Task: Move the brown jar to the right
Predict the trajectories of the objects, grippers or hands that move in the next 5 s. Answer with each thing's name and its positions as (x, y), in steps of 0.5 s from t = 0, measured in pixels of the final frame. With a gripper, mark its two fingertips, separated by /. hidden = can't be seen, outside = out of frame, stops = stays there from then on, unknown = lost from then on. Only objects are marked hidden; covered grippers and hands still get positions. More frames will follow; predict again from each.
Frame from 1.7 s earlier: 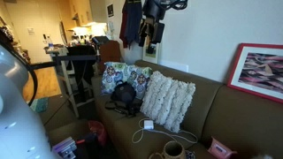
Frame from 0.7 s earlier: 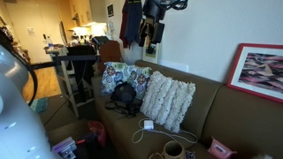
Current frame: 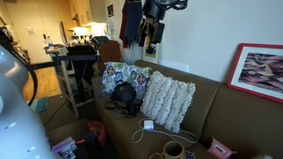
gripper: (149, 53)/(141, 47) (149, 53)/(141, 47) (149, 53)/(141, 47) (149, 53)/(141, 47) (149, 53)/(141, 47) (149, 53)/(141, 47) (149, 53)/(141, 47) (149, 53)/(141, 47) (149, 53)/(141, 47) (149, 53)/(141, 47) (163, 78)/(152, 70)

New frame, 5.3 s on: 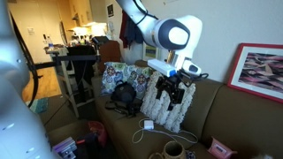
gripper: (169, 109)/(158, 98) (175, 152)/(163, 138) outside/(166, 157) outside outside outside/(176, 157) outside/(176, 157) outside/(177, 156) outside/(178, 156) outside/(177, 153) (193, 153)/(178, 145)

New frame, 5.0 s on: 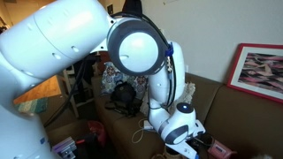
gripper: (193, 153)/(178, 145) (193, 157)/(178, 150) (191, 157)/(176, 150) outside/(171, 155) (183, 156)/(169, 146) (181, 153)/(169, 142) (181, 154)/(169, 143) (182, 154)/(170, 143) outside/(172, 148) outside/(172, 156) outside

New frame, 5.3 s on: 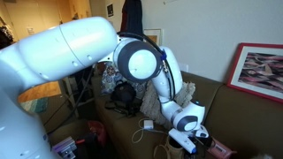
brown woven jar with lid: (174, 148) (178, 134) (194, 126) (216, 129) hidden hidden hidden hidden hidden hidden hidden
gripper: (184, 157)/(181, 155) (190, 134)/(186, 132) (207, 126)/(202, 123) (244, 148)/(238, 143) outside outside outside outside outside outside/(224, 145) (222, 131)/(203, 119)

